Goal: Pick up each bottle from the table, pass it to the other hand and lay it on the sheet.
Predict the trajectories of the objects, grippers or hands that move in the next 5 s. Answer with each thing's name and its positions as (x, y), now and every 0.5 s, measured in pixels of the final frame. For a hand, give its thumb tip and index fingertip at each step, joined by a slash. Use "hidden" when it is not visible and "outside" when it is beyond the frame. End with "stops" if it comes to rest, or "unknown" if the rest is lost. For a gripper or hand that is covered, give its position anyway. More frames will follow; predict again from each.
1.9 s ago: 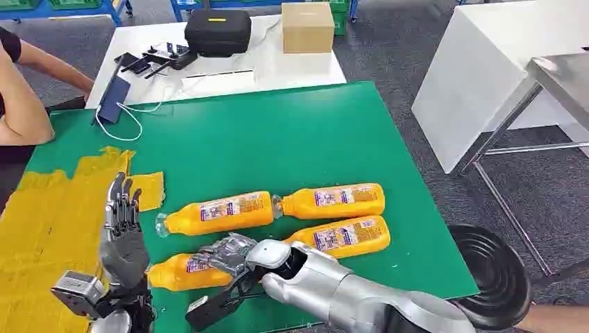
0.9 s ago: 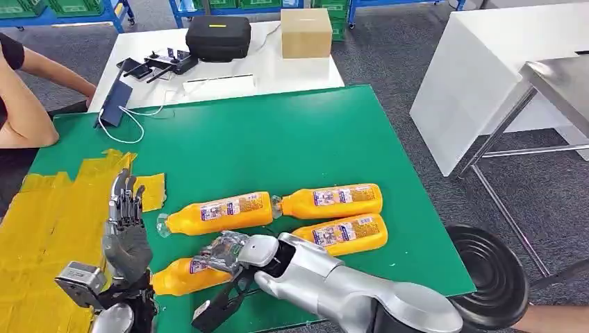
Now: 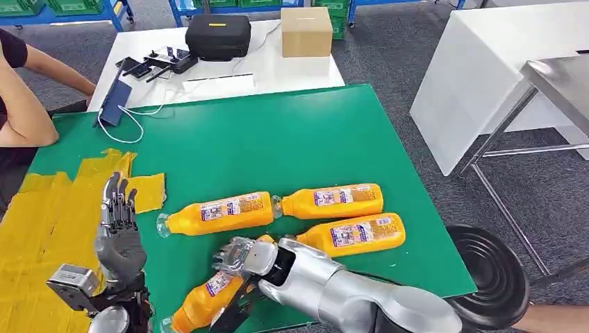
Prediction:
orange detergent bottle: (221, 288) (218, 287) (214, 273) (233, 260) (234, 238) (235, 215) (226, 211) (164, 242) (153, 253) (154, 255) (159, 257)
orange detergent bottle: (349, 235) (343, 235) (342, 237) (361, 236) stops
left robot hand: (104, 210)/(116, 174) (106, 208)/(117, 171) (101, 208)/(113, 172) (2, 254)/(2, 220) (73, 258)/(69, 219) (143, 261)/(136, 219) (165, 261)/(154, 218) (164, 266)/(157, 212) (168, 265)/(159, 214) (170, 265)/(162, 217) (178, 266)/(167, 224)
right robot hand: (241, 291)/(214, 261) (237, 290)/(213, 263) (232, 286)/(214, 251) (246, 278)/(237, 239) (243, 262)/(241, 217) (241, 245)/(246, 196) (232, 242)/(238, 190) (188, 264)/(179, 223) (179, 274)/(169, 233) (180, 276)/(170, 234) (185, 278)/(175, 236)

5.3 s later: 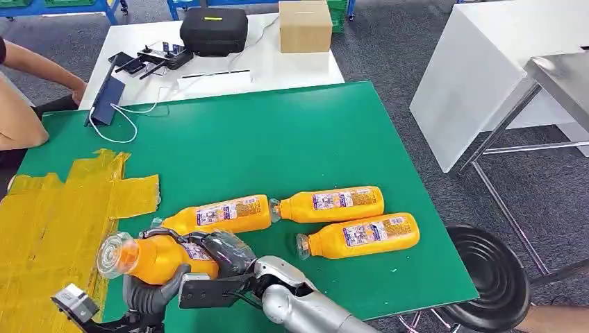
orange detergent bottle: (167, 258) (155, 255) (144, 252) (129, 252) (113, 252) (97, 253) (100, 243) (105, 232) (81, 229) (56, 226) (32, 224)
orange detergent bottle: (217, 214) (217, 214) (217, 214) (217, 214) (217, 213) (217, 212) (218, 208) (220, 201) stops
left robot hand: (186, 267)/(172, 232) (175, 261)/(161, 229) (164, 256)/(150, 226) (154, 254)/(142, 224) (144, 254)/(137, 221) (134, 255)/(133, 219) (147, 260)/(143, 213) (163, 267)/(158, 207) (150, 265)/(153, 222) (137, 263)/(148, 236) (124, 261)/(143, 251)
right robot hand: (192, 279)/(183, 237) (200, 279)/(194, 223) (208, 280)/(205, 208) (214, 271)/(211, 200) (220, 255)/(212, 195) (226, 239)/(214, 190) (228, 244)/(217, 192) (235, 249)/(225, 195) (236, 245)/(228, 191) (237, 240)/(231, 187) (237, 235)/(234, 183)

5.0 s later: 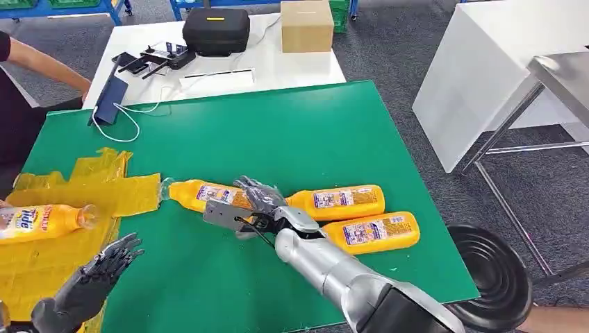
orange detergent bottle: (32, 224) (44, 180) (98, 106) (154, 83) (154, 80) stops
orange detergent bottle: (220, 200) (224, 199) (230, 197) (229, 193) (221, 185) (213, 176) (210, 173) (210, 173) (210, 173) (209, 188) (210, 208)
left robot hand: (124, 261)/(143, 251) (148, 252)/(172, 239) (166, 249)/(191, 235) (164, 248)/(189, 232) (152, 248)/(174, 227) (140, 249)/(160, 221) (135, 249)/(154, 219) (135, 249)/(154, 219) (135, 249)/(154, 219) (138, 233)/(157, 204) (142, 211)/(163, 184)
right robot hand: (237, 235)/(234, 183) (250, 233)/(249, 192) (258, 227)/(258, 190) (256, 221)/(256, 182) (246, 207)/(246, 167) (236, 193)/(236, 152) (232, 188)/(231, 145) (232, 188)/(231, 145) (232, 188)/(231, 145) (237, 207)/(237, 167) (244, 232)/(245, 196)
human hand on the left: (11, 205)/(2, 209) (45, 158)/(45, 176) (86, 94)/(104, 107) (140, 77)/(152, 87) (112, 73)/(125, 85) (85, 70)/(97, 83) (75, 74)/(85, 86) (78, 90)/(86, 97) (79, 98)/(87, 103) stops

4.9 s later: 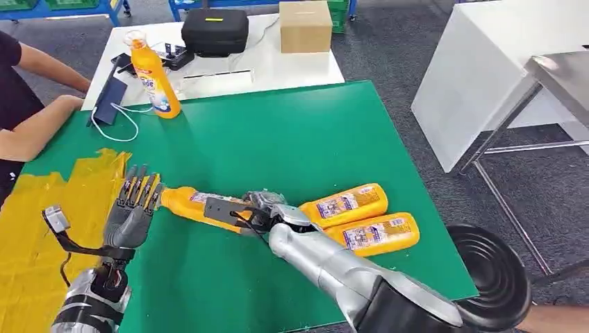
orange detergent bottle: (208, 209) (219, 203) stops
left robot hand: (141, 212)/(162, 185) (148, 211)/(168, 182) (149, 210)/(169, 182) (150, 209)/(169, 182) (148, 211)/(167, 185) (139, 217)/(159, 193) (137, 212)/(157, 187) (147, 199)/(168, 174) (168, 186)/(190, 163) (176, 166)/(185, 149) (165, 137)/(156, 125)
right robot hand: (243, 233)/(244, 197) (249, 229)/(250, 192) (257, 236)/(259, 196) (263, 241)/(265, 200) (260, 239)/(262, 194) (239, 223)/(239, 171) (229, 225)/(228, 172) (228, 231)/(227, 179) (244, 235)/(244, 187) (257, 234)/(259, 188) (261, 232)/(265, 187)

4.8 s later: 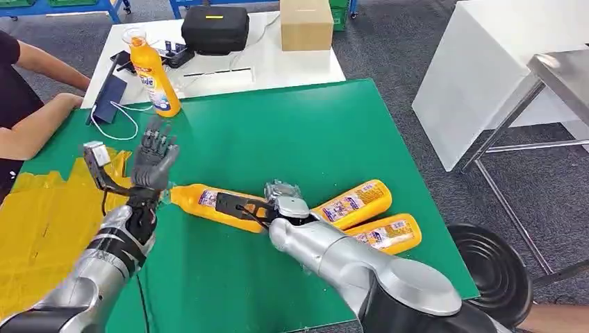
orange detergent bottle: (219, 206) (219, 206) (219, 206) (219, 206) (219, 206) (219, 206) (225, 206) (230, 206) (233, 206) stops
left robot hand: (177, 148)/(173, 137) (147, 120)/(132, 106) (165, 146)/(144, 128) (134, 183)/(120, 160) (146, 212)/(134, 188) (176, 228)/(164, 206) (182, 228)/(172, 203) (192, 219)/(175, 190) (131, 174)/(120, 165) (114, 152)/(104, 150) (132, 147)/(120, 142)
right robot hand: (262, 233)/(266, 188) (260, 232)/(263, 187) (237, 229)/(239, 181) (184, 201)/(179, 137) (158, 208)/(148, 139) (158, 211)/(146, 140) (162, 215)/(147, 145) (175, 226)/(164, 163) (222, 226)/(220, 171) (253, 230)/(255, 185) (265, 235)/(269, 194)
human hand on the left: (78, 97)/(86, 102) (78, 97)/(86, 102) (77, 97)/(85, 102) (77, 97)/(85, 102) (51, 71)/(61, 84) (40, 53)/(50, 63) (43, 57)/(54, 69) (46, 60)/(57, 72) (48, 62)/(59, 74) stops

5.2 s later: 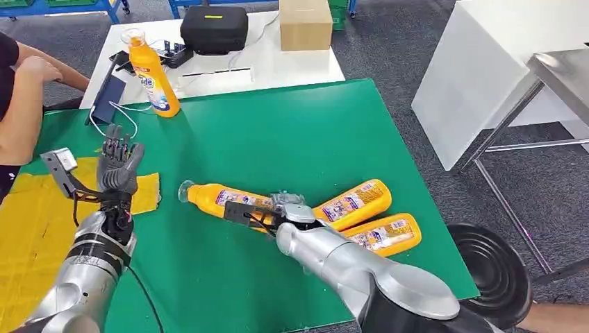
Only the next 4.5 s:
orange detergent bottle: (236, 206) (210, 173) (184, 139) (158, 106) (109, 138) (104, 147) (95, 191) (82, 223) (73, 251) (67, 275)
left robot hand: (140, 145)/(128, 139) (132, 157)/(121, 150) (123, 169)/(113, 162) (115, 180)/(106, 173) (92, 252)/(119, 213) (93, 253)/(120, 212) (92, 255)/(120, 208) (84, 263)/(111, 210) (80, 274)/(105, 217) (71, 288)/(98, 235)
right robot hand: (268, 235)/(271, 196) (251, 208)/(255, 167) (235, 181)/(238, 138) (218, 154)/(222, 109) (186, 183)/(182, 135) (182, 188)/(178, 142) (173, 222)/(169, 176) (162, 247)/(155, 200) (153, 271)/(145, 221) (146, 295)/(139, 243)

